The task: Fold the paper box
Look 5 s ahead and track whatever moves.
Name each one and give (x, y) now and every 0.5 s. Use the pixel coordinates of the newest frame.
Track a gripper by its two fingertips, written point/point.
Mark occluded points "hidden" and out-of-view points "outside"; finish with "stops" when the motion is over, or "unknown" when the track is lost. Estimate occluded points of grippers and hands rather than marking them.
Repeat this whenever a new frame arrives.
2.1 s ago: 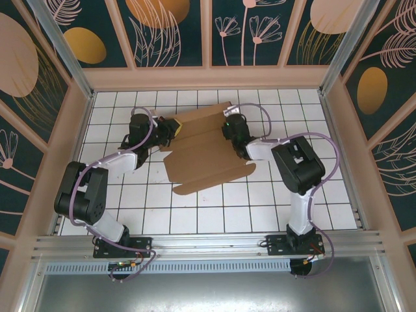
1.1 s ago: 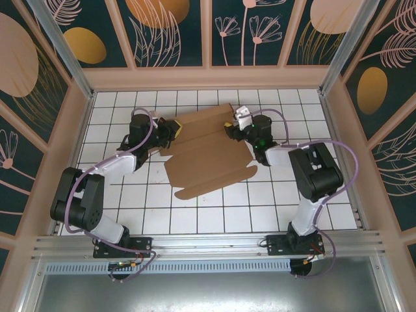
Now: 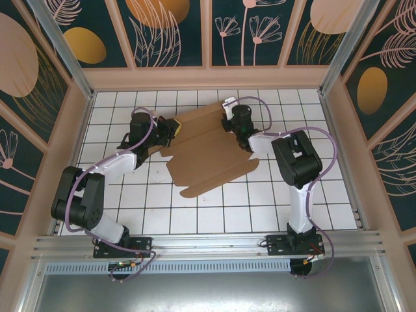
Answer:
brown cardboard box: (205, 148) (207, 150) (210, 155) (211, 156) (211, 156) (211, 156) (210, 154) stops
robot's left gripper: (180, 124)/(180, 124) (177, 123)/(181, 116) (161, 115)/(168, 109) (173, 124)/(180, 119) (179, 128)/(183, 123) (183, 123)/(183, 122) (166, 122)/(167, 121) (171, 146)/(175, 143) (166, 143)/(173, 139) (170, 142)/(175, 140) (182, 141)/(187, 138)
robot's right gripper: (228, 113)/(229, 112) (240, 120)/(242, 119) (248, 127)/(249, 126) (248, 129)/(249, 129) stops

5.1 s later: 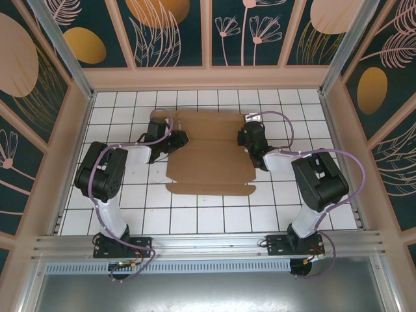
brown cardboard box: (209, 152) (215, 157) (217, 160) (220, 157) (218, 152) (211, 153) (209, 153) (207, 155) stops
robot's left gripper: (182, 141)/(187, 138) (164, 136)/(171, 134) (143, 137)/(150, 134) (164, 138)/(169, 136) (178, 141)/(183, 139) (173, 135)/(180, 134) (171, 133)/(181, 134) (169, 133)/(180, 136) (167, 130)/(181, 135) (169, 129)/(184, 134) (173, 126)/(186, 130)

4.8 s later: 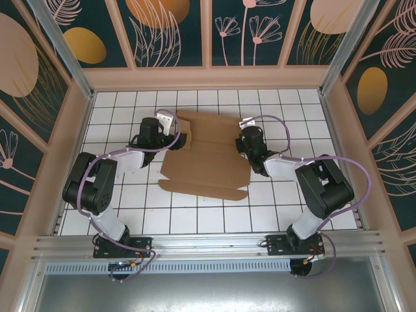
brown cardboard box: (207, 155) (202, 150) (206, 153) (206, 154) (202, 154) (198, 151) (194, 148) (196, 153) (199, 156) (202, 157) (207, 158)
robot's left gripper: (169, 129)/(184, 134) (176, 124)/(183, 126) (168, 127)/(181, 131) (174, 124)/(184, 130) (173, 124)/(178, 126) (169, 123)/(173, 124) (168, 118)/(170, 119) (163, 116)/(172, 117) (164, 124)/(177, 126) (161, 122)/(179, 123) (164, 119)/(182, 123)
robot's right gripper: (244, 134)/(245, 134) (242, 135)/(243, 135) (241, 136)/(242, 135) (241, 132)/(242, 131) (238, 135)/(240, 135) (234, 136)/(235, 136) (234, 129)/(236, 128) (232, 130)/(233, 129) (235, 131)/(237, 130) (237, 130)/(239, 129) (243, 131)/(244, 131)

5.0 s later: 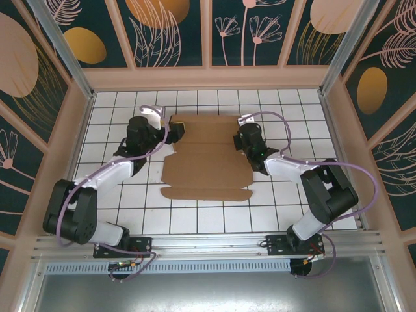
brown cardboard box: (207, 158) (211, 158) (211, 156) (211, 157) (209, 156) (205, 154) (197, 151) (196, 150) (194, 143) stops
robot's left gripper: (165, 119)/(182, 123) (172, 117)/(185, 115) (173, 122)/(186, 119) (169, 127)/(182, 128) (175, 128)/(182, 129) (175, 124)/(177, 125) (169, 118)/(171, 118) (166, 119)/(176, 119) (165, 115)/(174, 115) (166, 113)/(168, 114) (160, 112)/(162, 112)
robot's right gripper: (243, 131)/(244, 131) (247, 133)/(248, 133) (247, 134)/(249, 134) (247, 133)/(248, 133) (245, 133)/(246, 133) (242, 133)/(244, 133) (237, 130)/(238, 130) (236, 130)/(238, 130) (239, 125)/(240, 125) (236, 126)/(237, 126) (230, 125)/(232, 124)

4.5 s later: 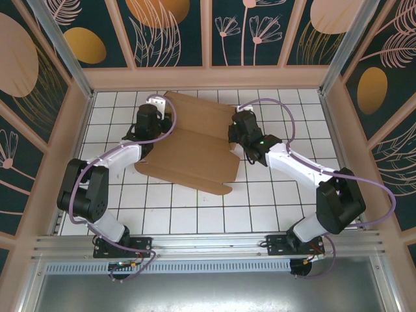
brown cardboard box: (192, 143) (193, 145) (195, 146) (196, 148) (199, 154) (203, 160) stops
robot's left gripper: (166, 113)/(168, 114) (160, 112)/(162, 112) (157, 114)/(170, 115) (162, 120)/(176, 121) (165, 114)/(178, 116) (169, 117)/(180, 115) (173, 123)/(181, 121) (172, 123)/(179, 121) (173, 122)/(179, 120) (173, 121)/(181, 118) (174, 120)/(182, 117)
robot's right gripper: (236, 126)/(237, 126) (230, 125)/(231, 124) (230, 124)/(232, 124) (237, 125)/(239, 125) (244, 137)/(245, 137) (245, 139)/(247, 139) (244, 143)/(245, 143) (229, 131)/(249, 129) (239, 118)/(253, 120) (266, 129)/(279, 132) (259, 145)/(268, 140)

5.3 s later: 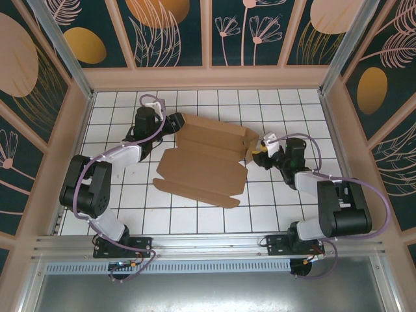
brown cardboard box: (205, 160) (209, 157) (211, 153) (216, 148) (221, 161) (224, 169) (224, 167) (224, 166) (224, 164) stops
robot's left gripper: (175, 119)/(183, 117) (176, 120)/(183, 117) (178, 119)/(184, 117) (178, 118)/(184, 116) (170, 110)/(180, 109) (194, 134)/(201, 131) (202, 130)/(207, 128) (206, 126)/(210, 123) (211, 120)/(216, 117) (216, 117)/(221, 114) (214, 114)/(218, 110)
robot's right gripper: (253, 152)/(259, 147) (242, 146)/(249, 140) (240, 138)/(248, 131) (246, 124)/(247, 123) (245, 131)/(246, 130) (235, 133)/(236, 132) (231, 127)/(232, 126) (231, 130)/(237, 125) (235, 132)/(242, 126) (232, 122)/(233, 120) (229, 118)/(230, 117)

